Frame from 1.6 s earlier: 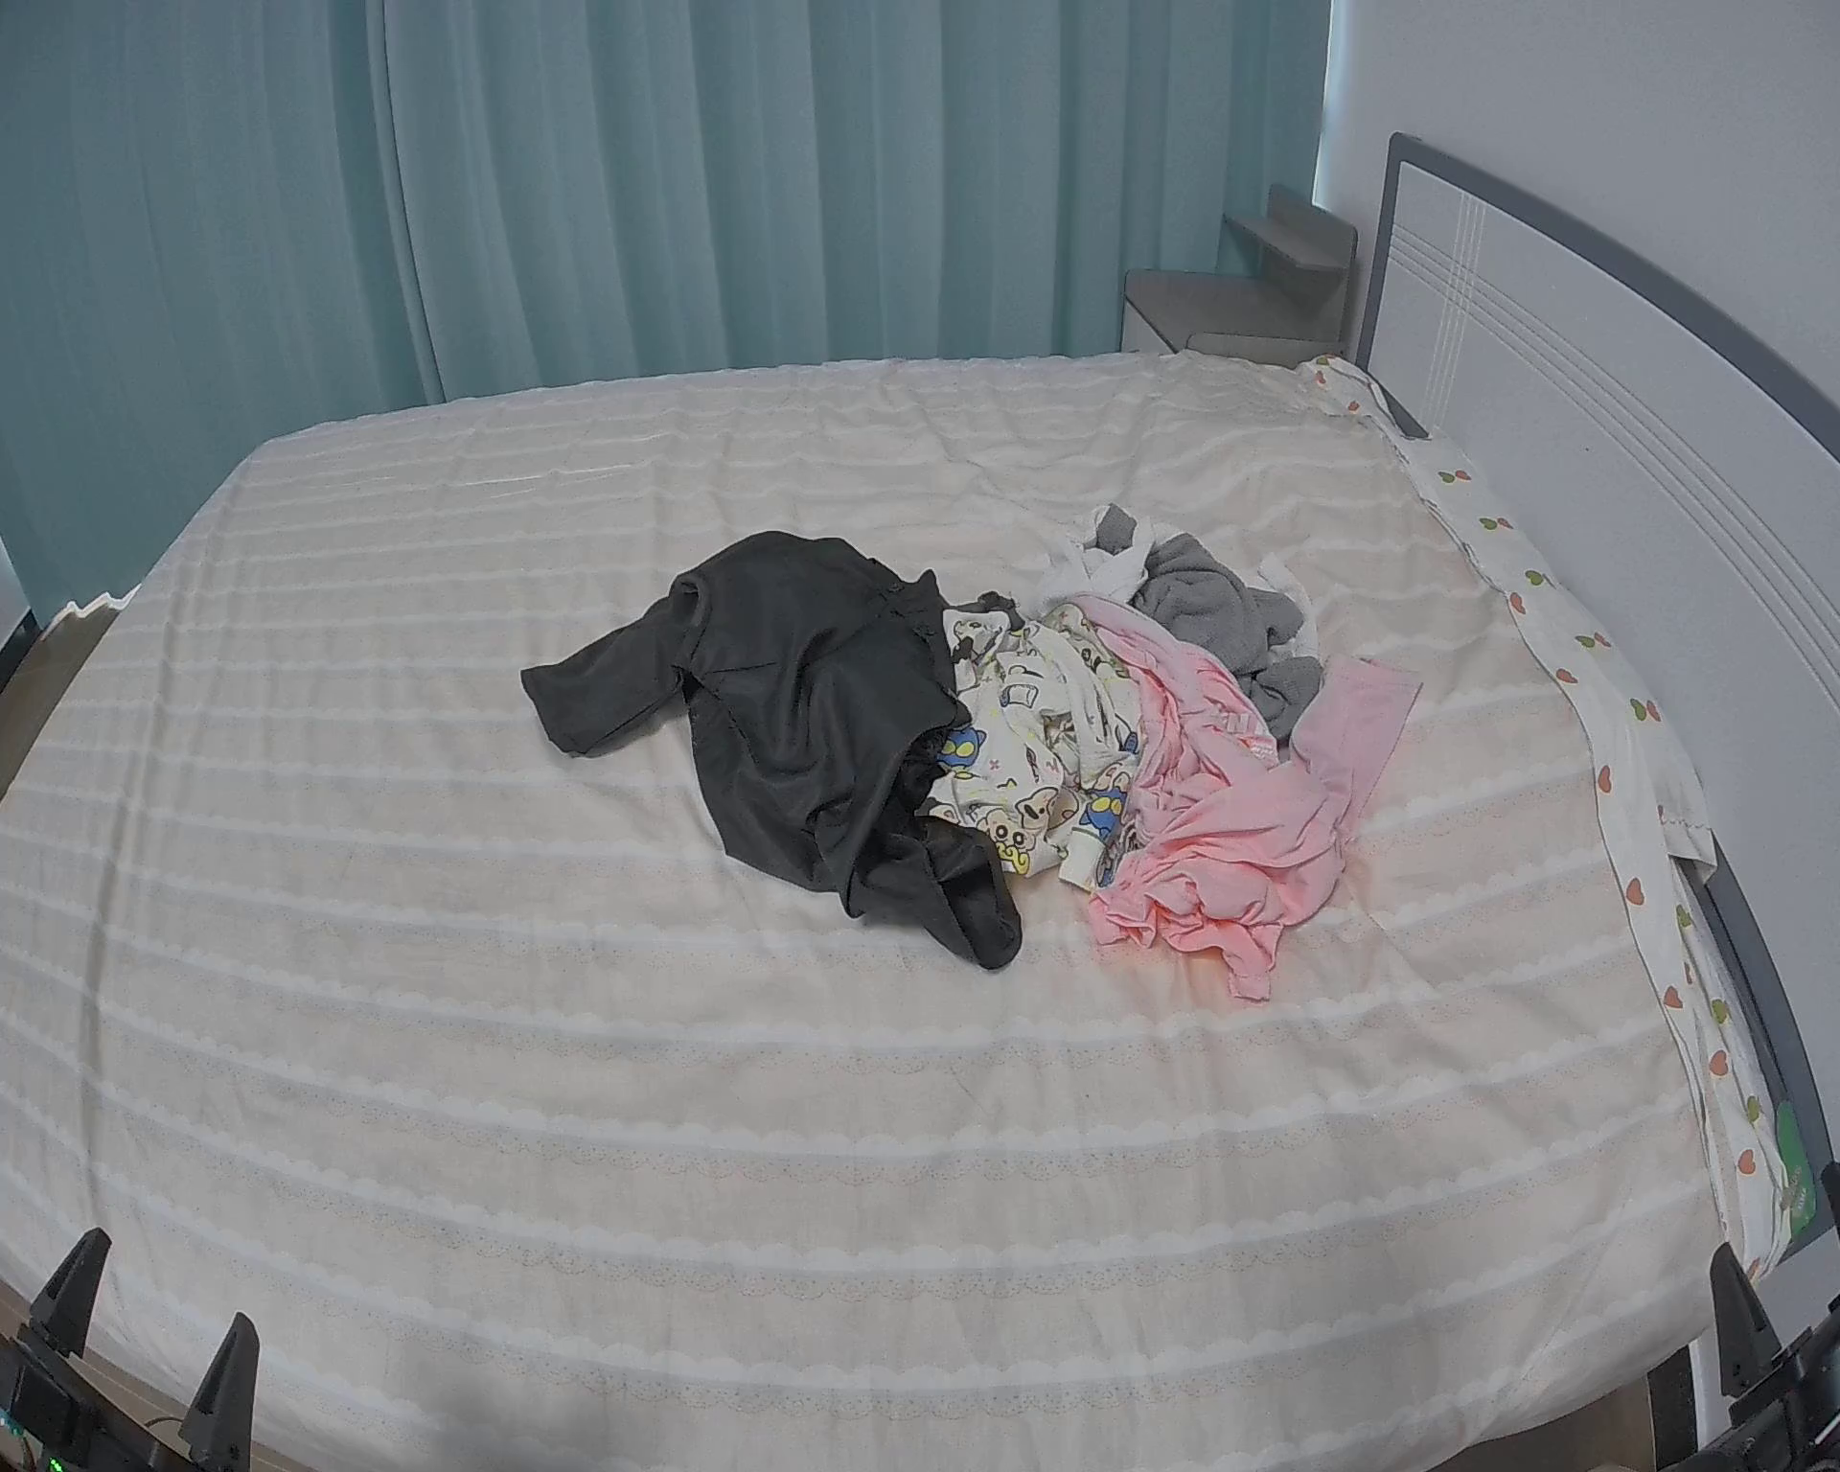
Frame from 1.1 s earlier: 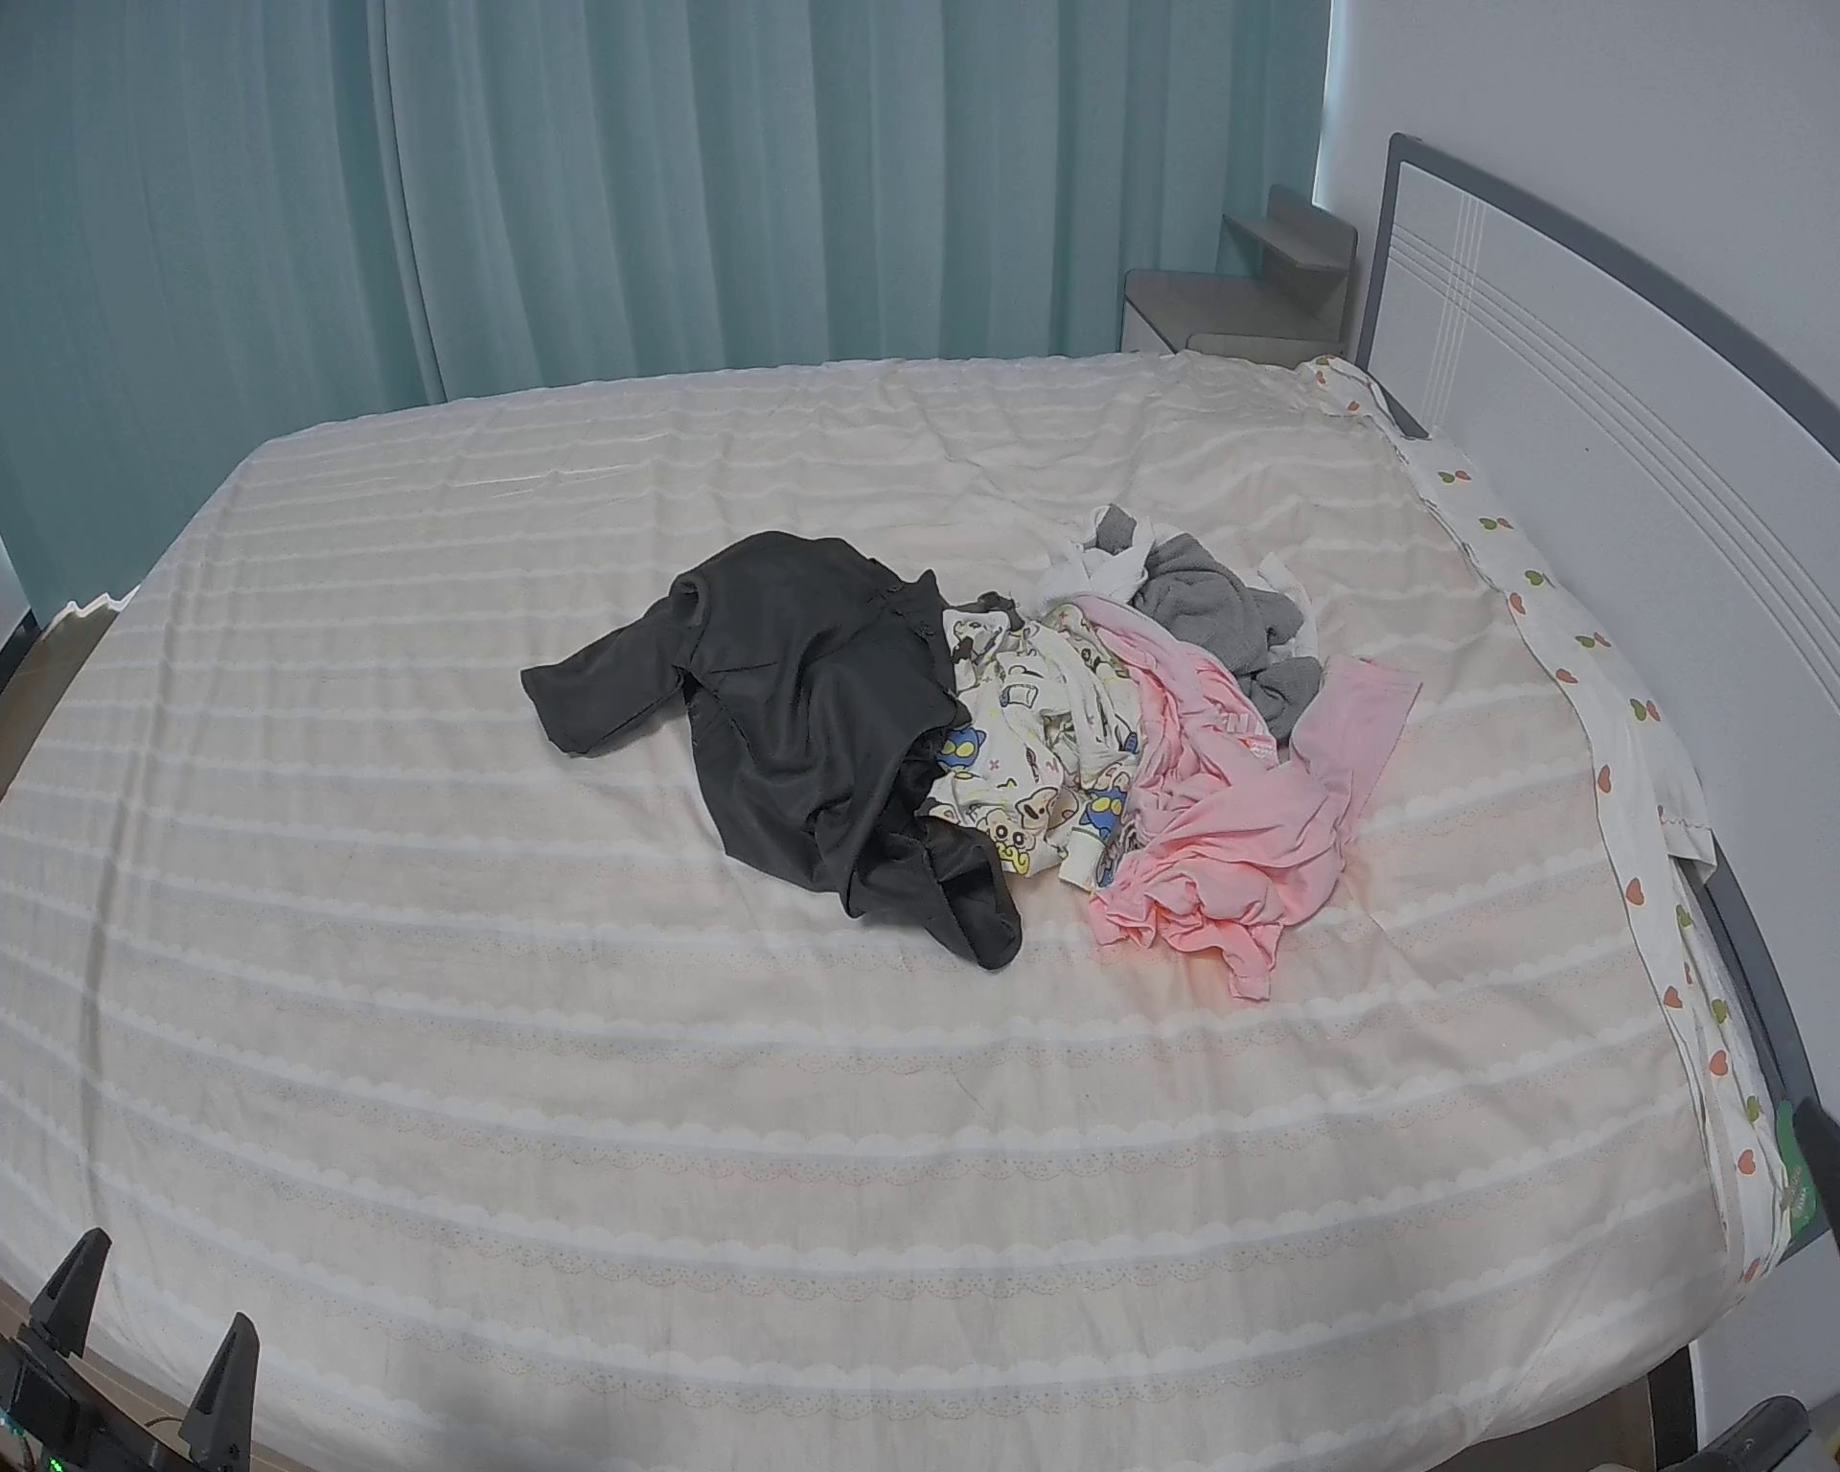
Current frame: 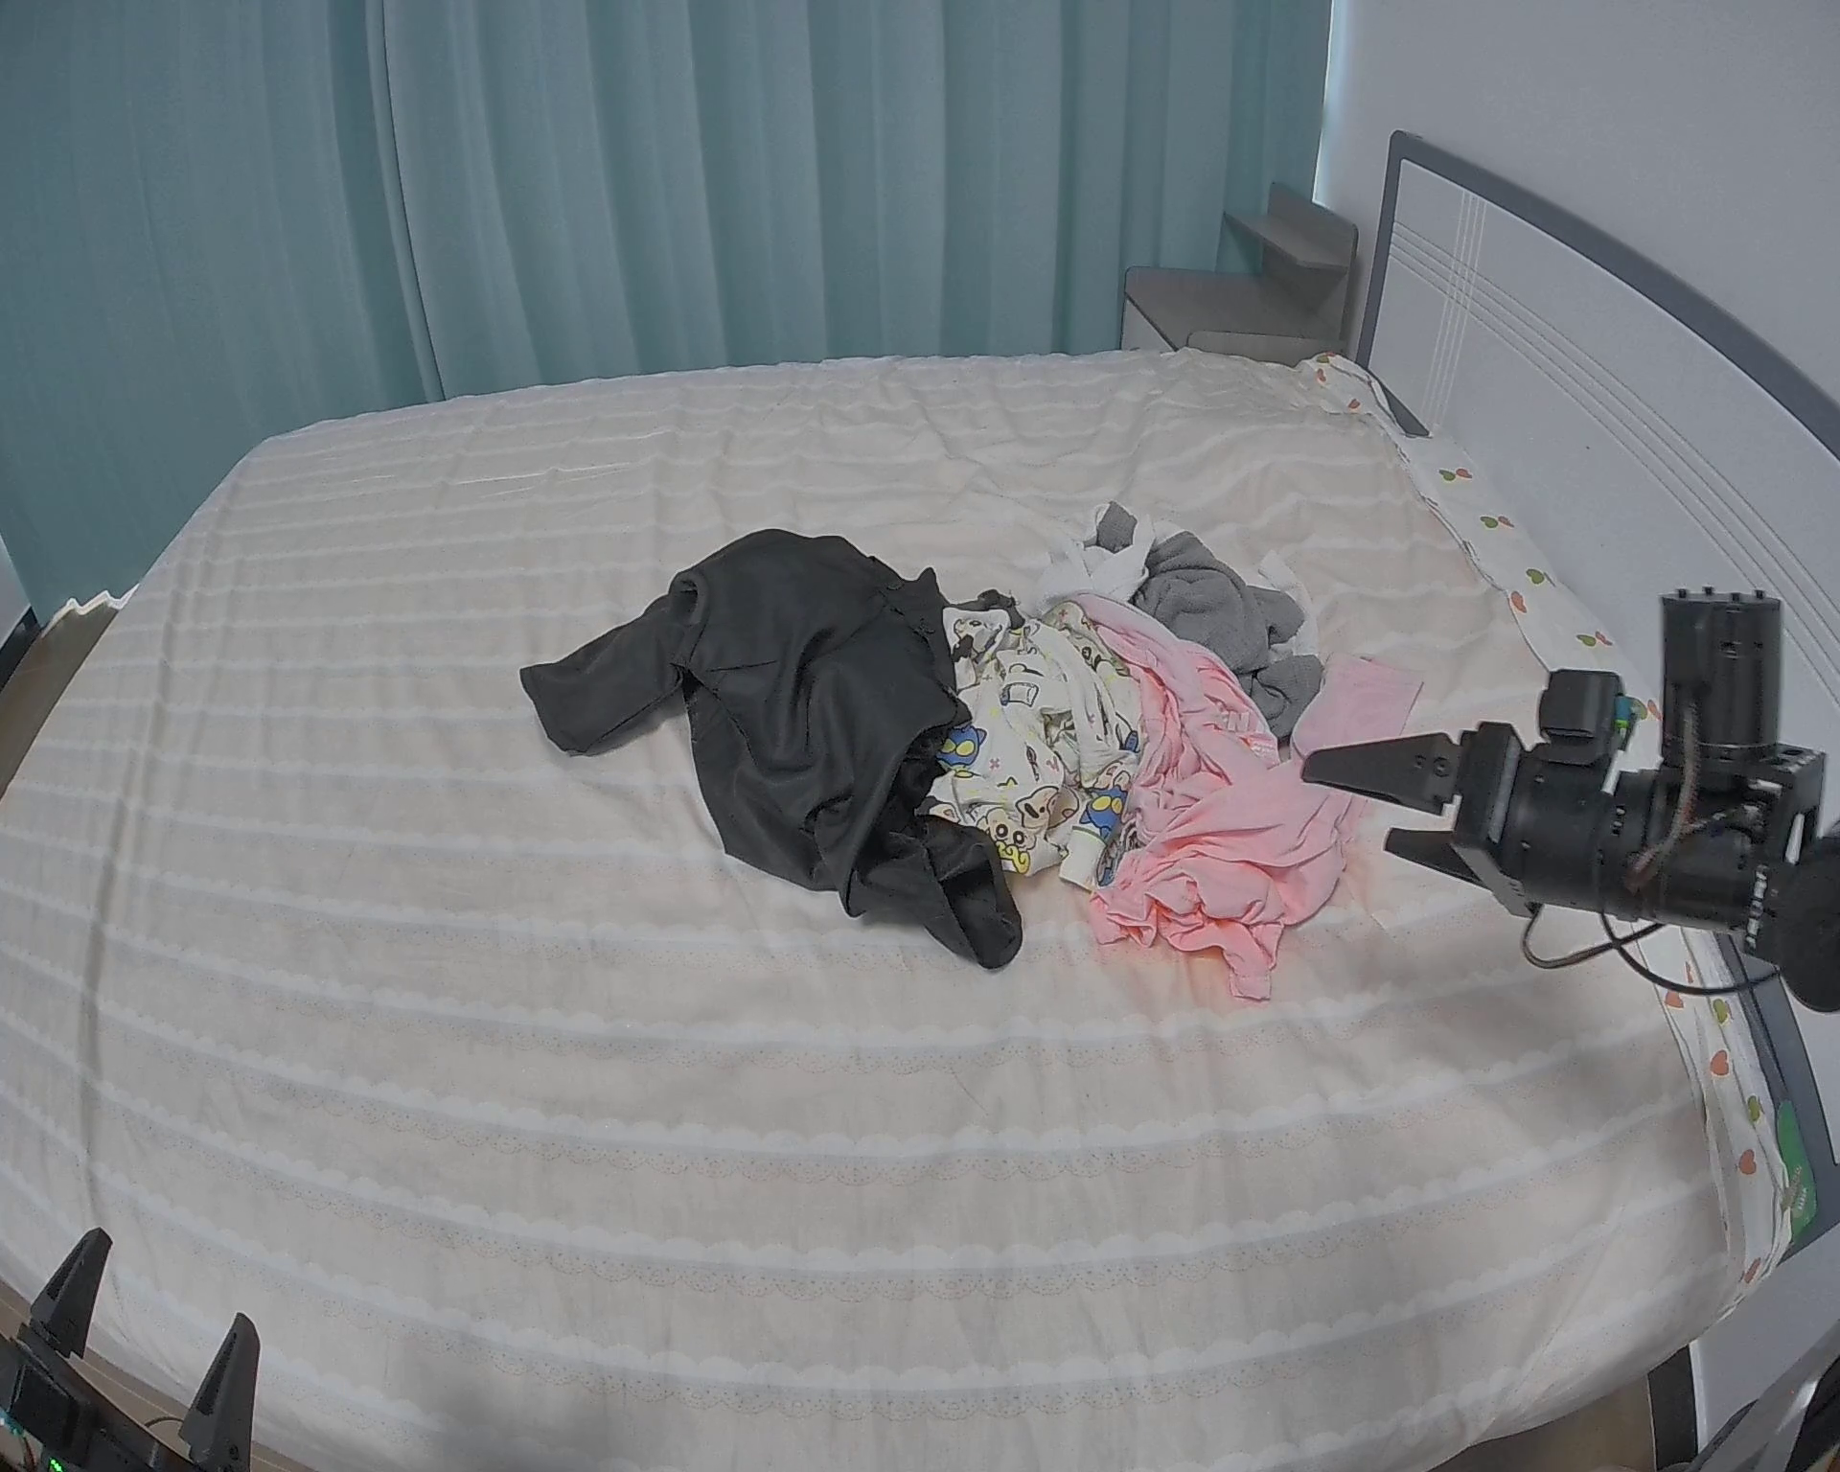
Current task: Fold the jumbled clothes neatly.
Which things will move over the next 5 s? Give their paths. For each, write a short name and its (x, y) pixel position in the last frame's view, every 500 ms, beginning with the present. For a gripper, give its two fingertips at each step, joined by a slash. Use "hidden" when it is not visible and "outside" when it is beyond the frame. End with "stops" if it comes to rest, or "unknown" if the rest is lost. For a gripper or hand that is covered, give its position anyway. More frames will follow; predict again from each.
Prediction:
white cartoon-print pajama shirt: (1035, 736) (1035, 736) (1035, 736) (1035, 736) (1042, 740) (1049, 747) (1055, 762) (1061, 776) (1058, 814) (1055, 851) (1055, 851)
robot's right gripper: (1306, 749)/(1385, 823) (1137, 687)/(1233, 755) (1056, 734)/(1155, 791) (1033, 743)/(1127, 806) (1041, 774)/(1121, 825) (1107, 821)/(1112, 824) (1126, 848)/(1131, 851) (1122, 824)/(1128, 827) (1095, 976)/(1102, 978) (1001, 1023)/(1126, 1048) (1113, 984)/(1221, 1020)

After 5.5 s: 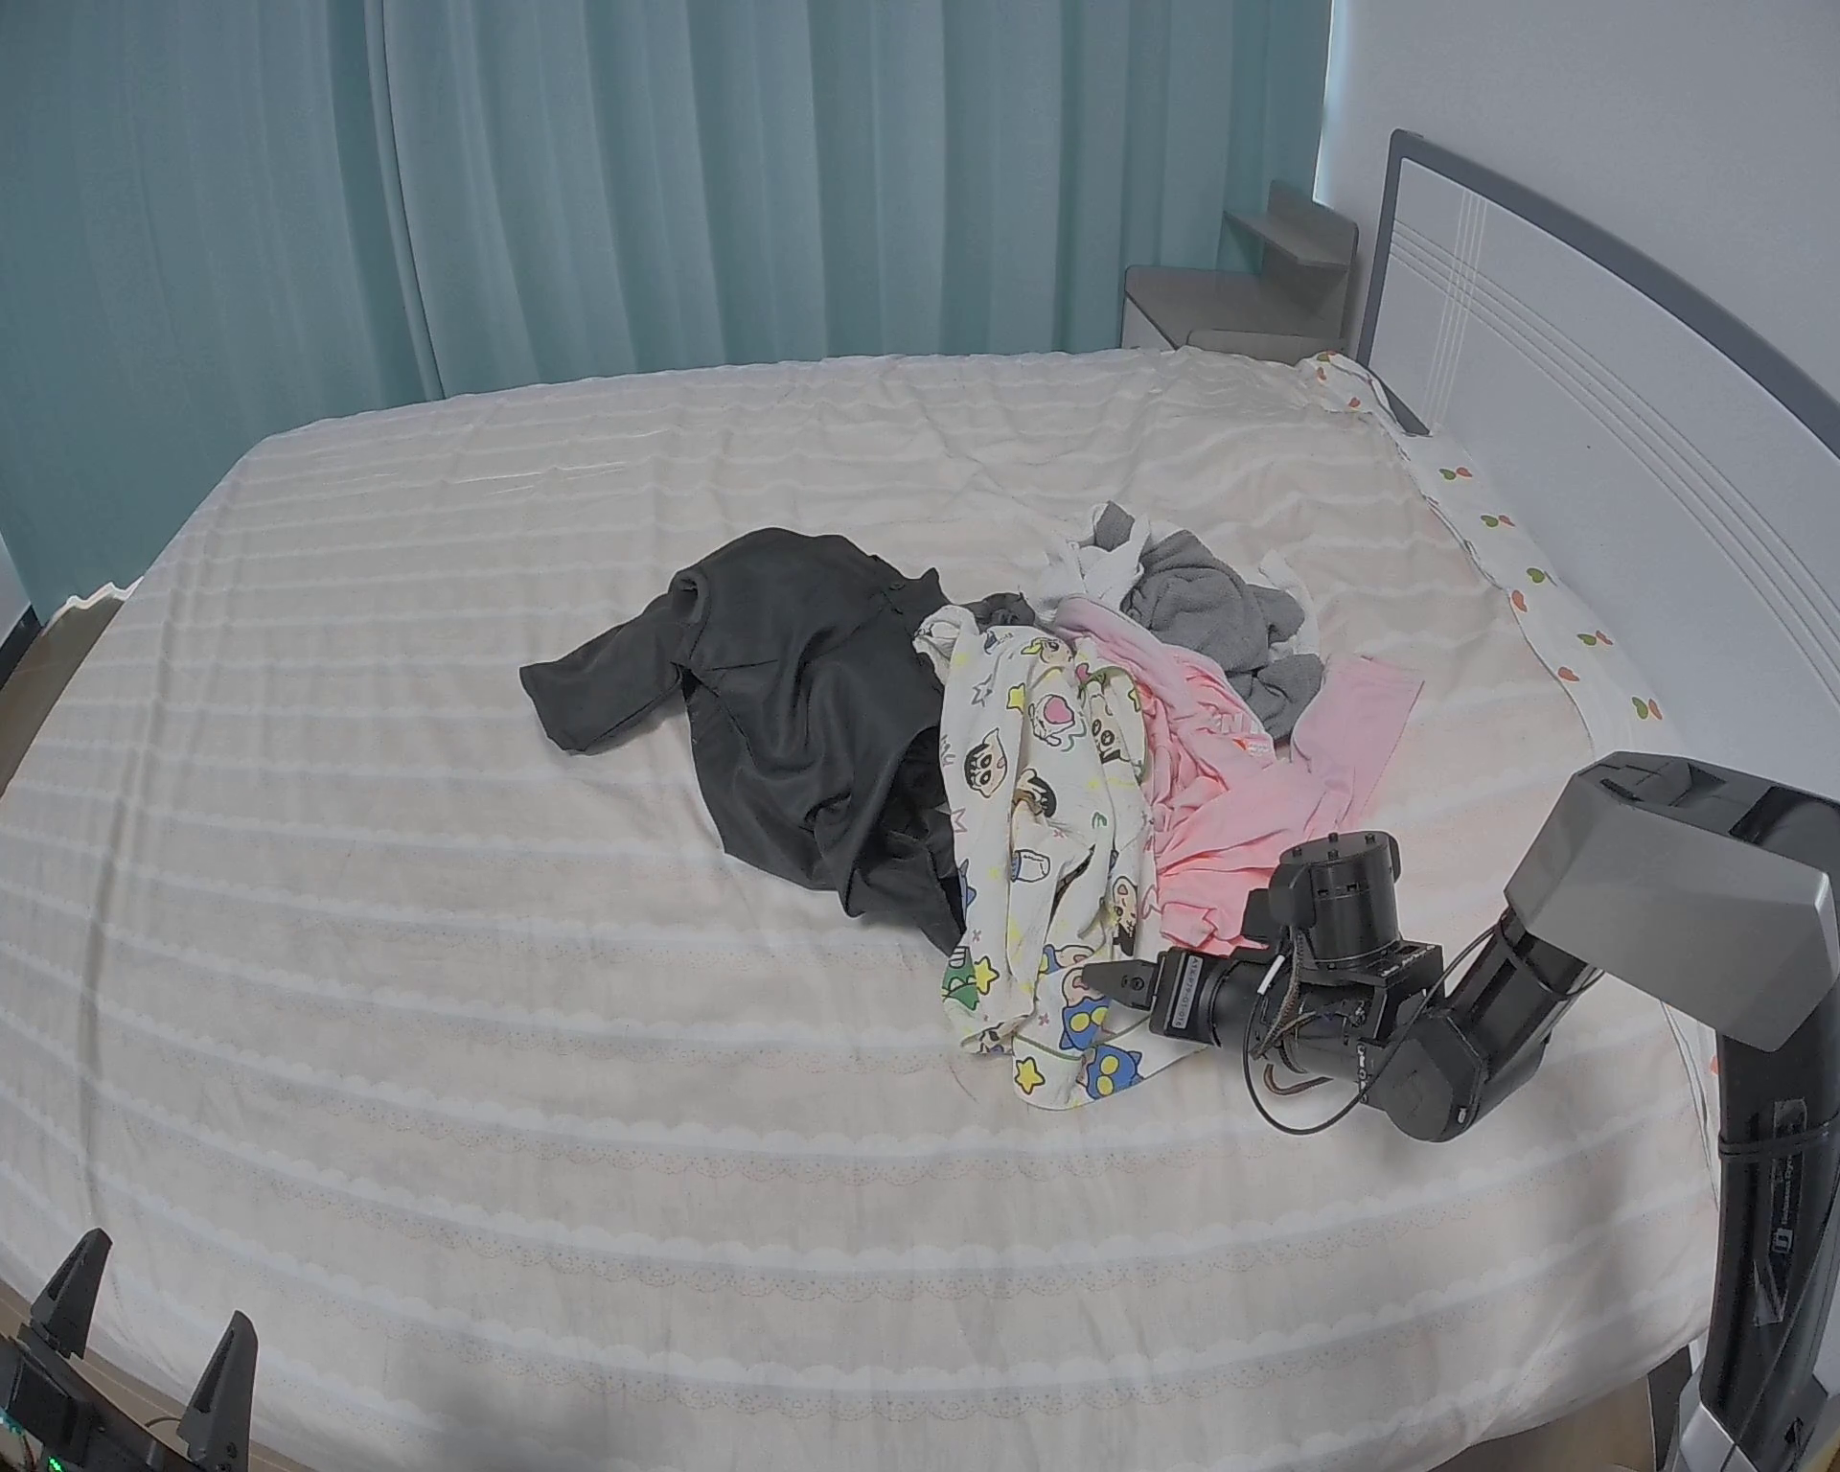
white cartoon-print pajama shirt: (1055, 851) (1052, 847) (1049, 842) (1064, 815) (1078, 787) (1093, 759) (1155, 690) (1087, 679) (1027, 618) (1115, 640) (1135, 639)
robot's left gripper: (103, 1245)/(233, 1323) (102, 1244)/(233, 1324) (102, 1244)/(233, 1323) (102, 1244)/(233, 1324) (102, 1243)/(234, 1324) (101, 1242)/(236, 1326) (74, 1218)/(198, 1300) (107, 1028)/(196, 1192) (442, 916)/(567, 1048) (516, 903)/(644, 991) (615, 1003)/(703, 1120)
robot's right gripper: (1087, 957)/(1192, 982) (1078, 965)/(1181, 988) (1097, 992)/(1119, 997) (1126, 995)/(1132, 996) (1177, 905)/(1183, 907) (1228, 553)/(1233, 557) (1243, 95)/(1247, 107) outside outside outside outside

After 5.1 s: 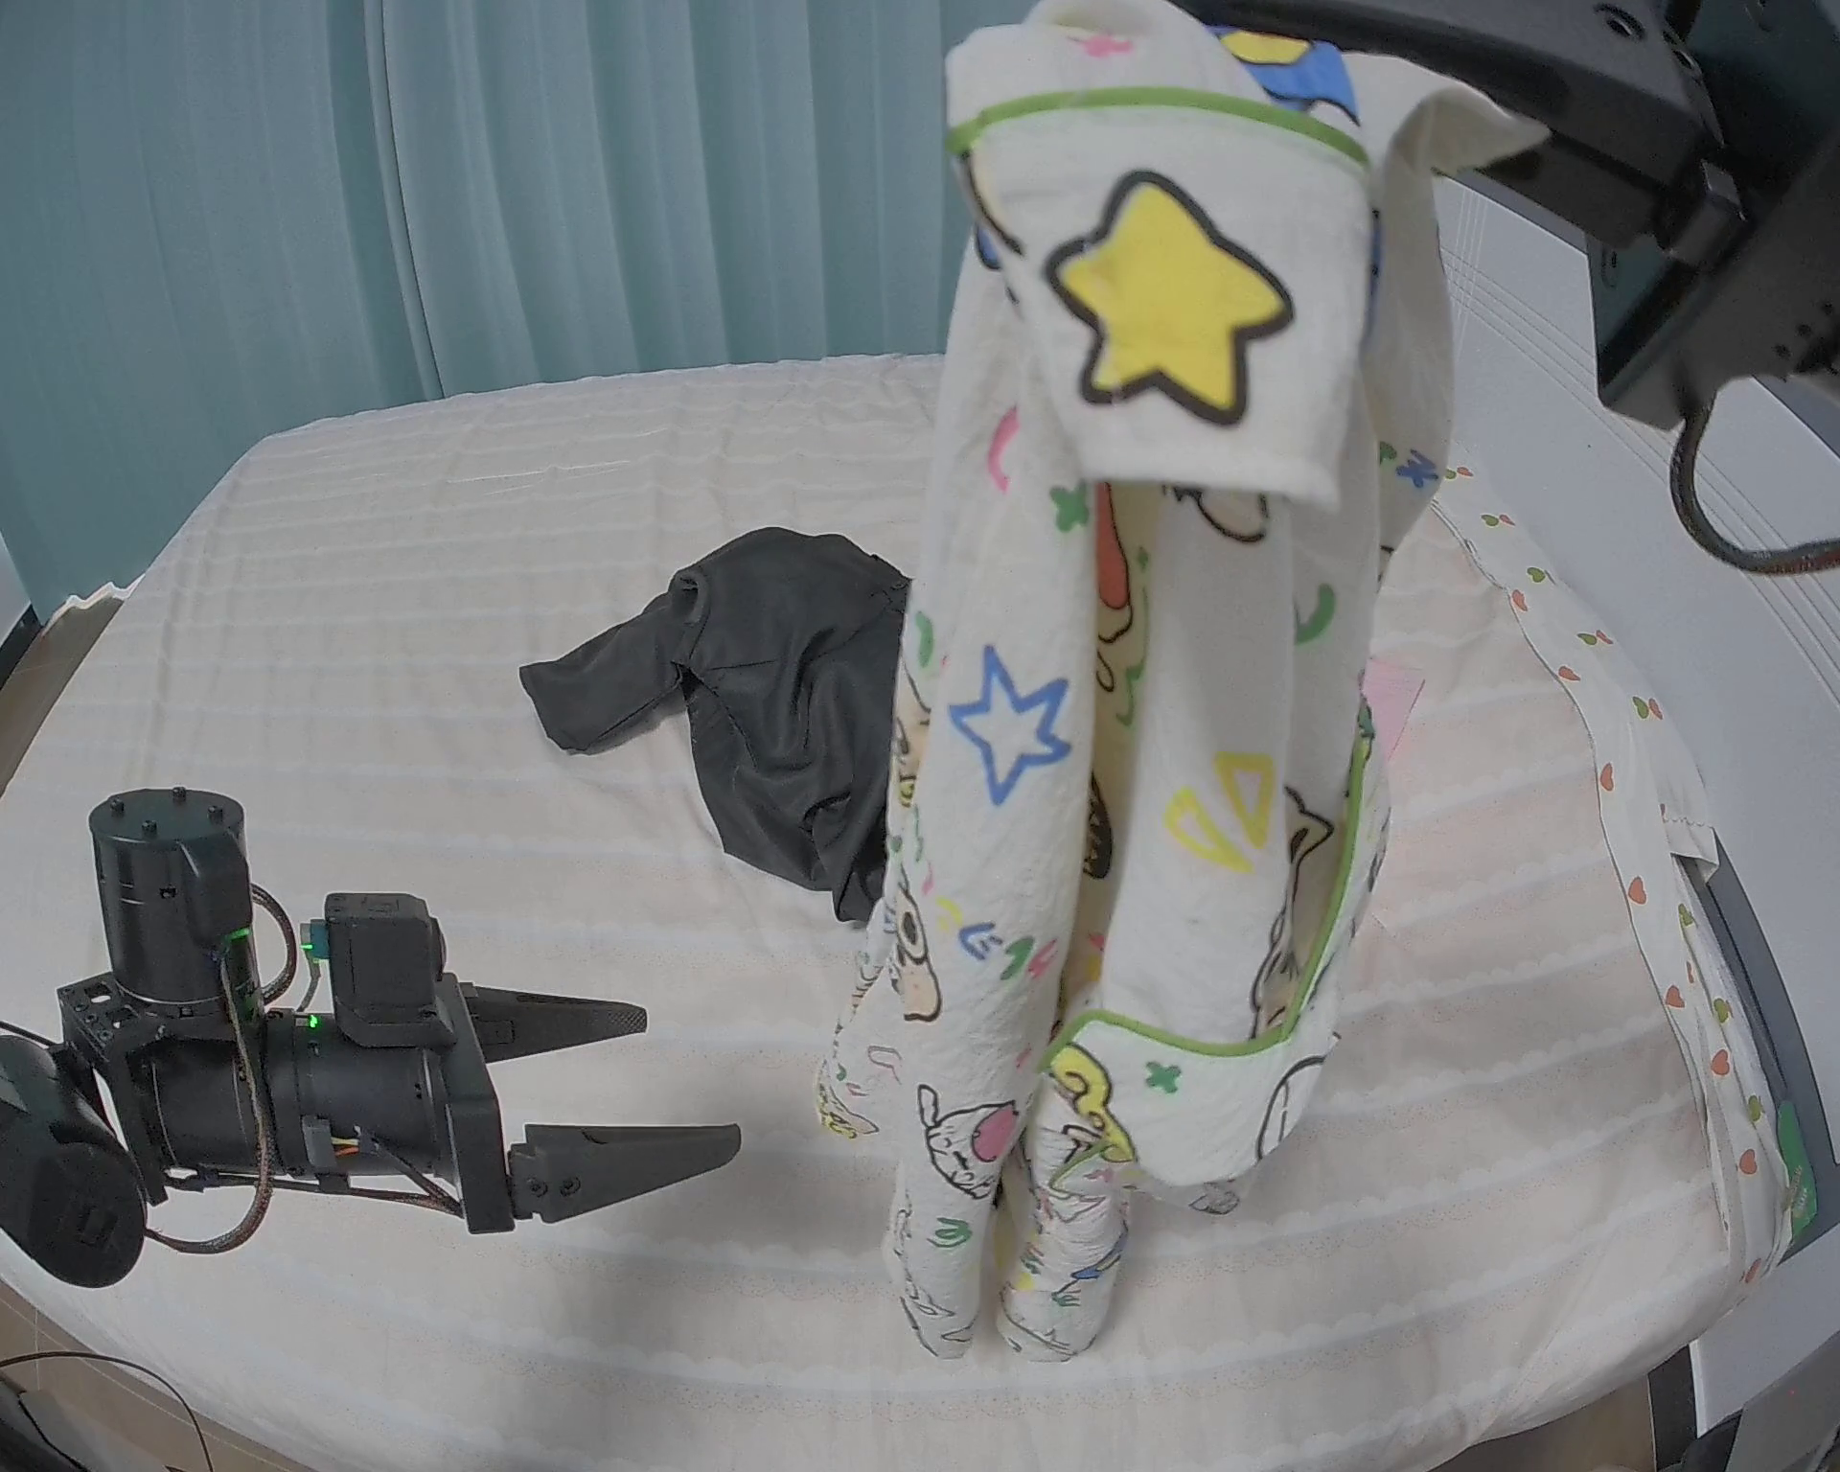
white cartoon-print pajama shirt: (1136, 638) (1070, 661) (1136, 704) (1152, 707) (1186, 736) (1176, 812) (1079, 748) (1026, 712) (1029, 719) (1044, 733) (1046, 741)
robot's left gripper: (629, 1015)/(715, 1130) (728, 959)/(794, 1085) (796, 1075)/(835, 1210) (870, 1151)/(894, 1300) (827, 1237)/(828, 1245) (695, 1124)/(697, 1131) (438, 597)/(442, 595) (288, 416)/(295, 414) (277, 523)/(284, 522) (262, 556)/(269, 555) (247, 549)/(254, 548)
robot's right gripper: outside outside outside outside outside (1464, 61)/(1464, 79) (1551, 235)/(1551, 248) (1647, 330)/(1646, 340) (1682, 269)/(1680, 280) stops

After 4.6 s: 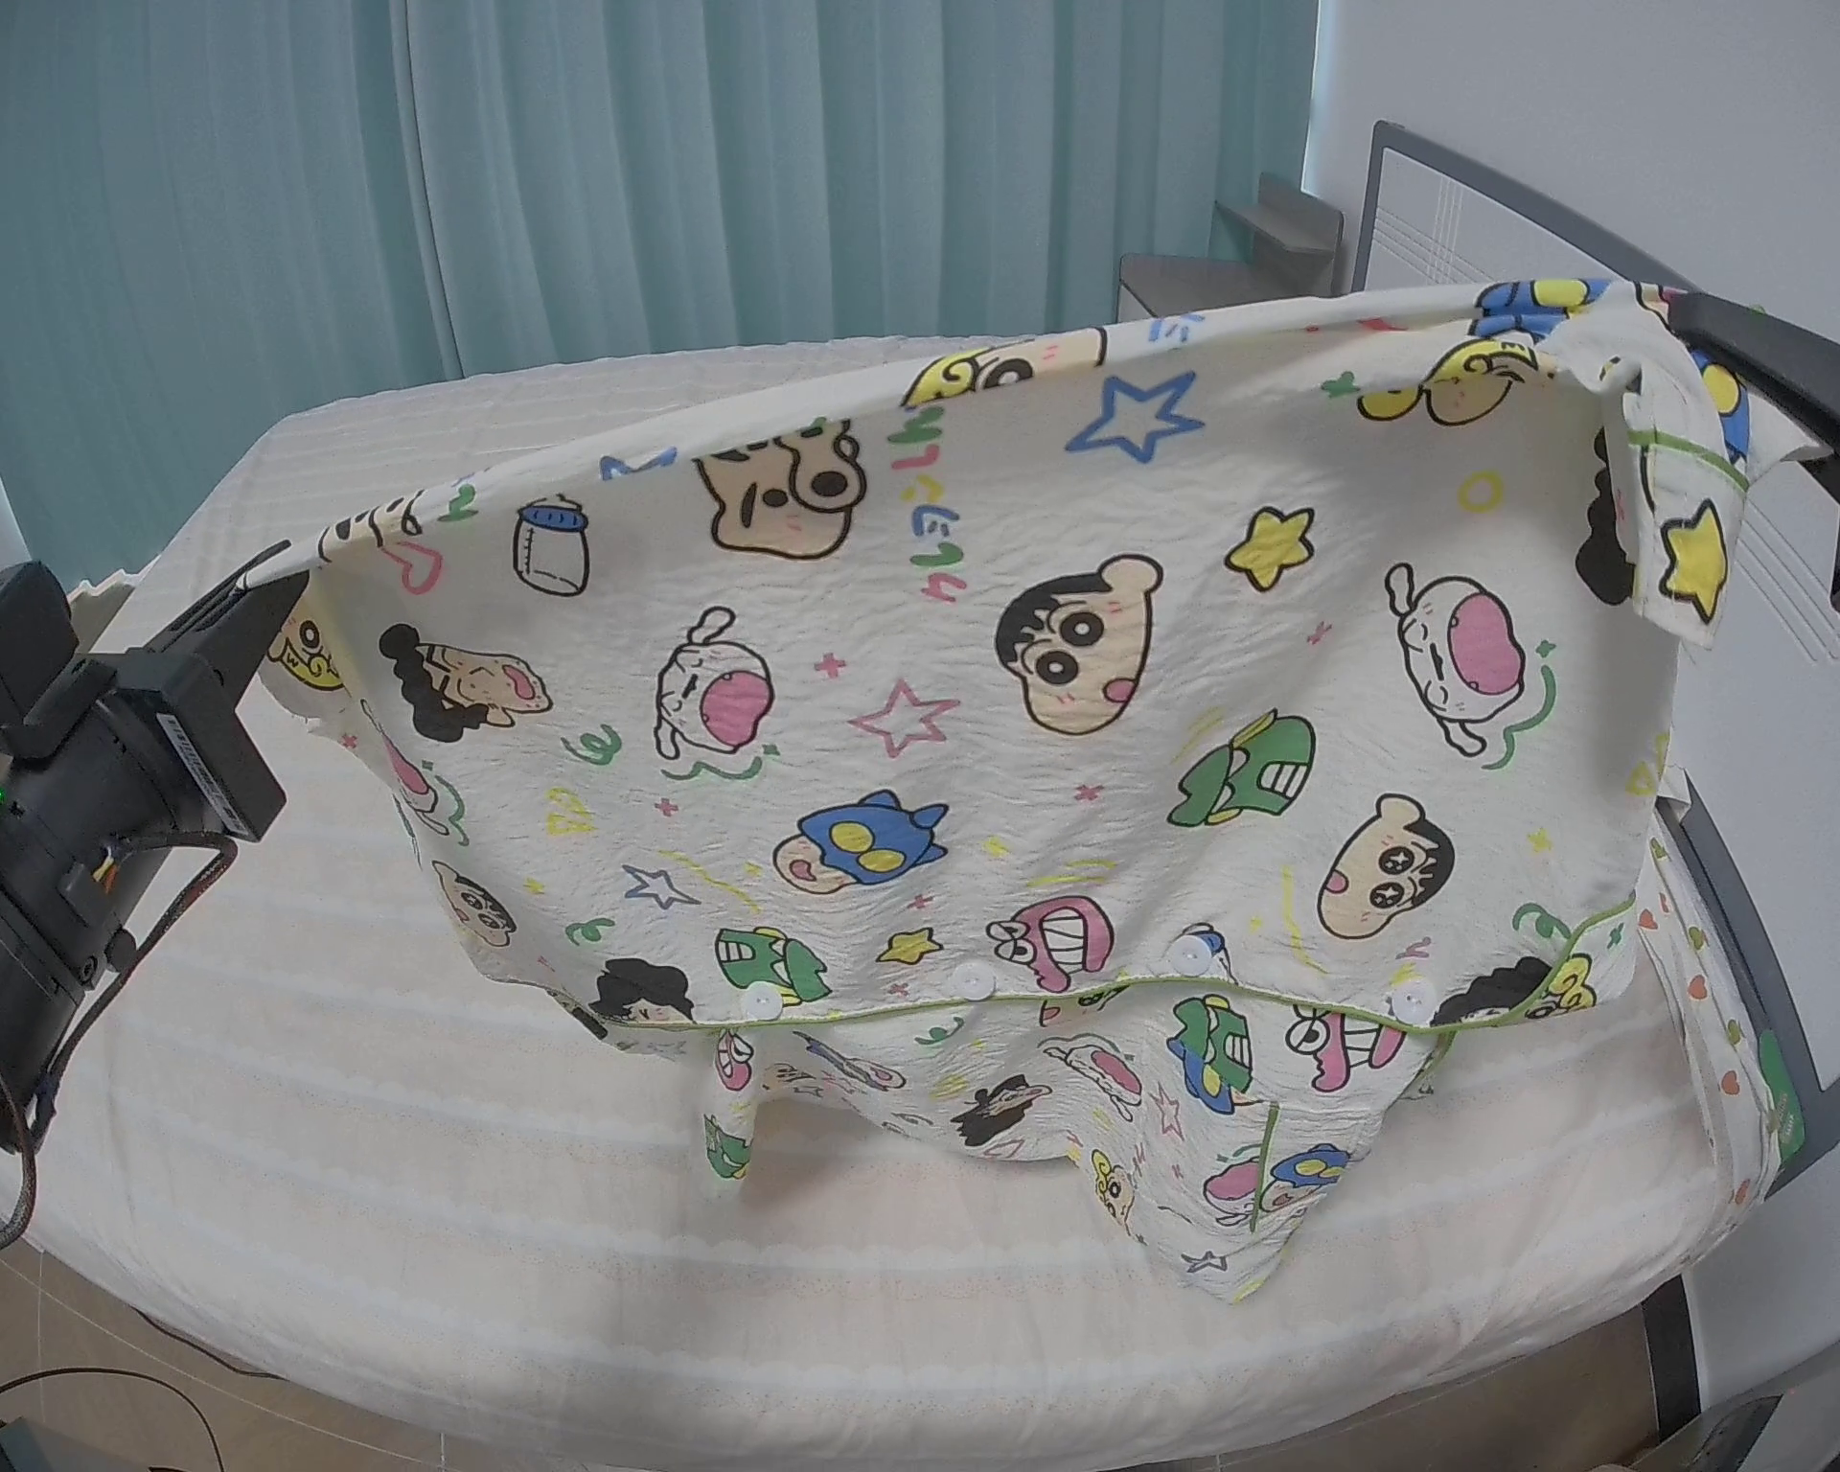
white cartoon-print pajama shirt: (1046, 736) (1046, 742) (1049, 750) (1058, 758) (1058, 754) (1058, 751) (1052, 744) (1024, 729) (995, 713) (975, 710) (961, 721)
robot's left gripper: (261, 558)/(267, 557) (243, 552)/(250, 551) (268, 578)/(274, 578) (292, 591)/(298, 590) (291, 615)/(298, 615) (290, 612)/(297, 611) (270, 610)/(277, 609) (234, 561)/(240, 560) (204, 526)/(211, 525) (194, 510)/(200, 508) (181, 511)/(187, 509)
robot's right gripper: (1683, 272)/(1679, 283) (1679, 263)/(1676, 275) (1674, 272)/(1671, 283) (1670, 279)/(1667, 291) (1670, 276)/(1667, 287) (1670, 279)/(1667, 290) (1668, 288)/(1665, 300) (1668, 282)/(1665, 293) (1640, 285)/(1637, 296) (1612, 302)/(1610, 312) (1614, 317)/(1612, 327)

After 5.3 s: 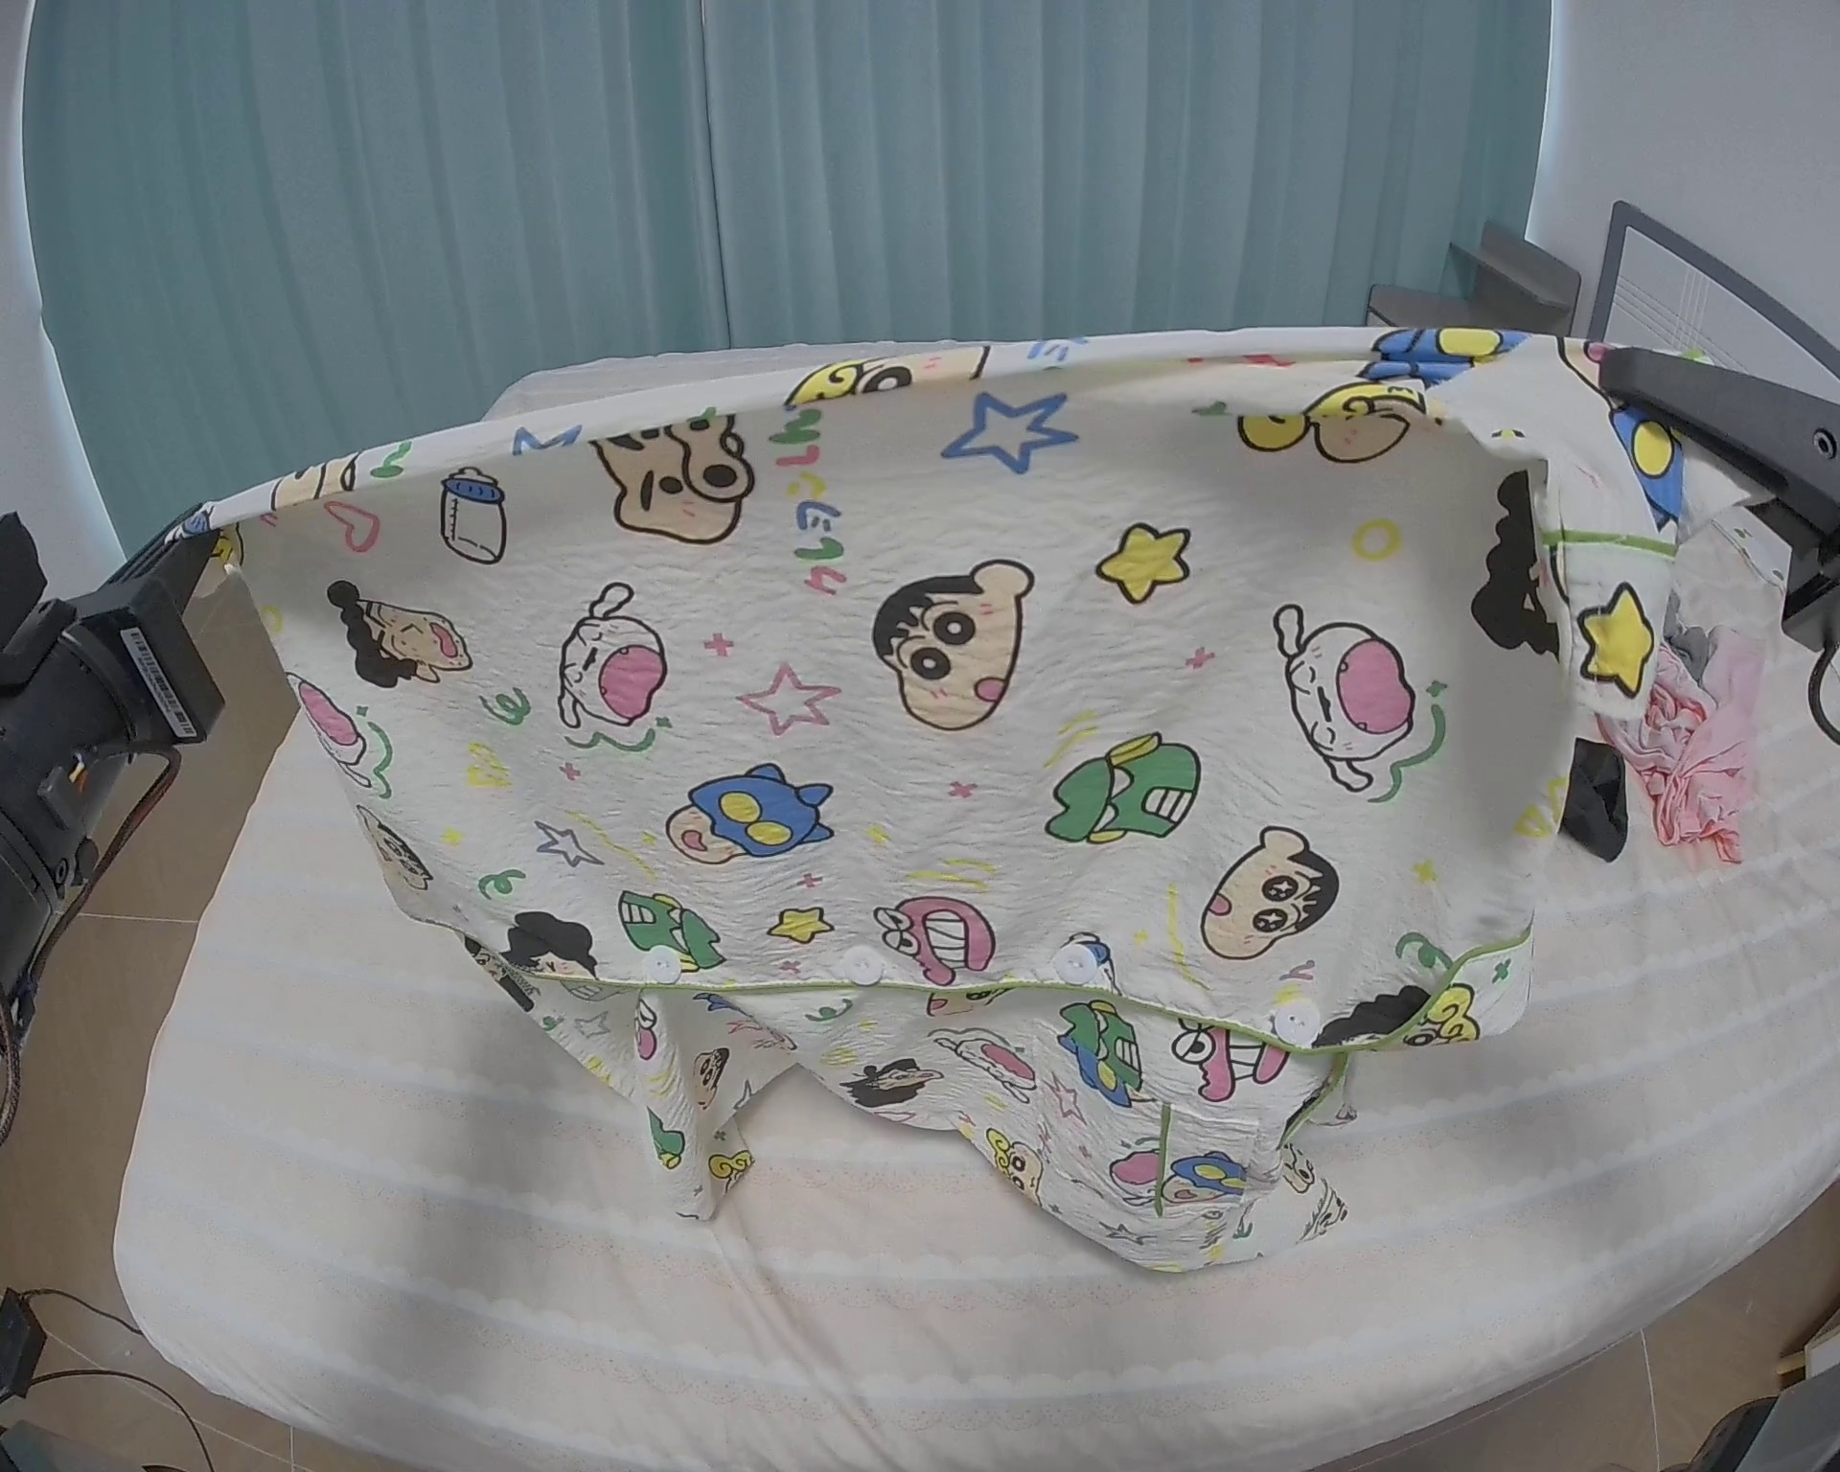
white cartoon-print pajama shirt: (955, 733) (986, 709) (982, 806) (965, 918) (936, 966) (930, 1026) (922, 1092) (909, 1087) (909, 1121) stops
robot's left gripper: (176, 523)/(182, 521) (150, 540)/(156, 539) (83, 551)/(88, 549) (164, 691)/(170, 691) (295, 659)/(302, 659) (412, 673)/(419, 672) (516, 751)/(522, 750) (513, 743)/(518, 742) (476, 784)/(530, 776) (355, 769)/(464, 747) (306, 821)/(420, 777)
robot's right gripper: (1618, 328)/(1616, 338) (1698, 341)/(1694, 349) (1808, 339)/(1802, 346) (1654, 527)/(1652, 531) (1497, 568)/(1500, 572) (1358, 594)/(1362, 597) (1258, 681)/(1263, 684) (1210, 715)/(1215, 718) (1153, 748)/(1199, 771) (1214, 731)/(1296, 790) (1298, 873)/(1362, 927)

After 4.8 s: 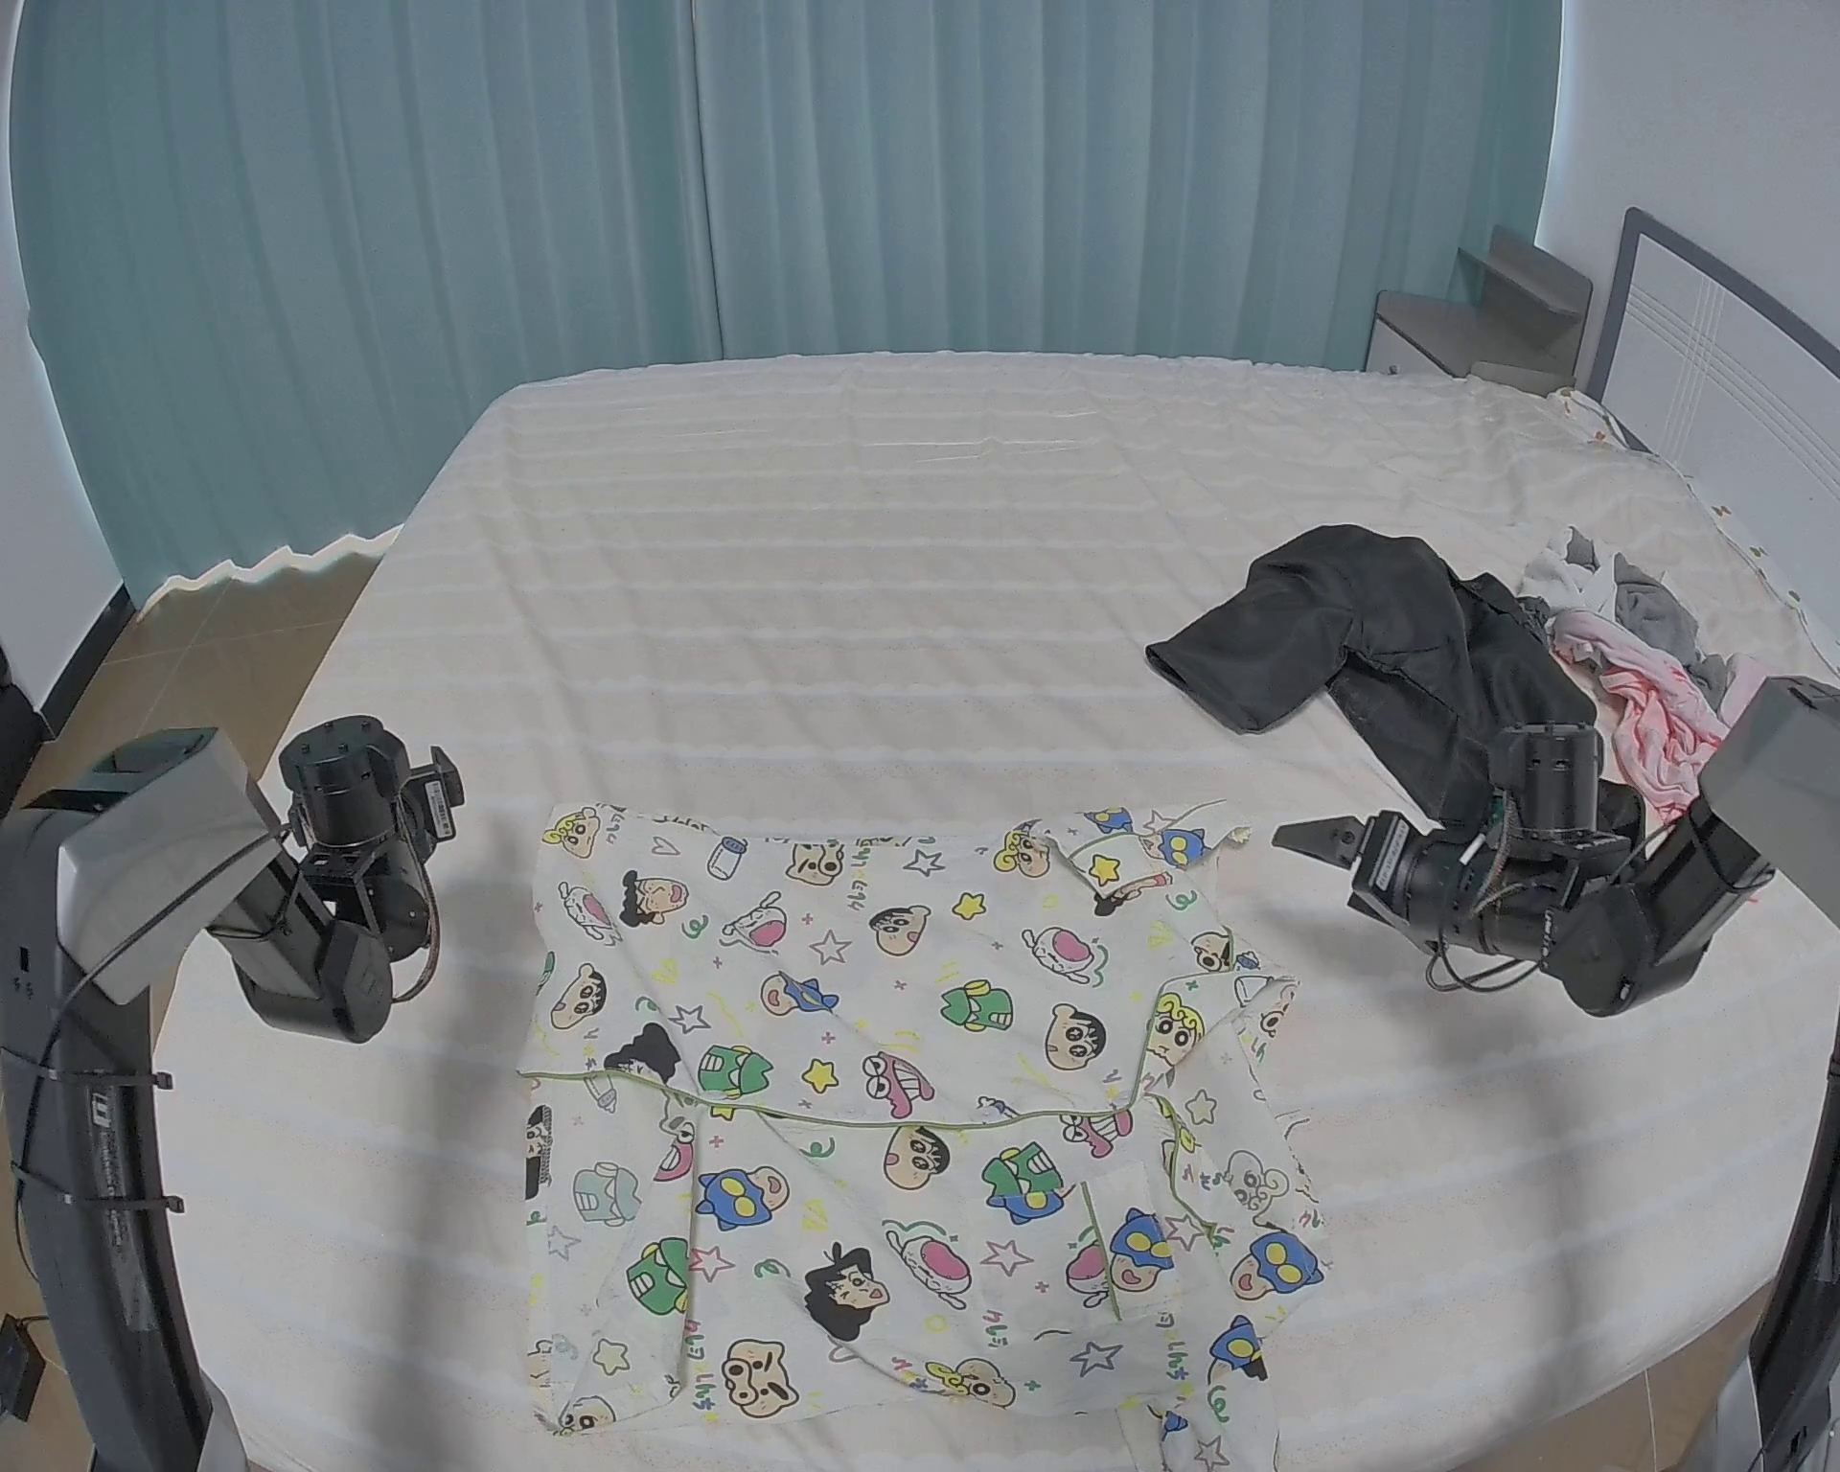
robot's left gripper: (314, 779)/(426, 749) (404, 965)/(524, 909) (506, 1265)/(623, 1204) (569, 1338)/(694, 1285) (587, 1314)/(707, 1251) (638, 1293)/(644, 1289) (547, 1216)/(552, 1213) (451, 1113)/(456, 1110) (421, 1102)/(425, 1099) (442, 1121)/(446, 1118) (414, 1148)/(492, 1083)
robot's right gripper: (1277, 823)/(1349, 883) (1305, 941)/(1358, 985) (1301, 999)/(1348, 1033) (1291, 1011)/(1338, 1040) (1296, 1001)/(1342, 1028) (1297, 1002)/(1342, 1029) (1297, 1005)/(1342, 1032) (1298, 1004)/(1343, 1031) (1289, 1025)/(1336, 1053) (1246, 1081)/(1297, 1107) (1233, 1095)/(1286, 1121)

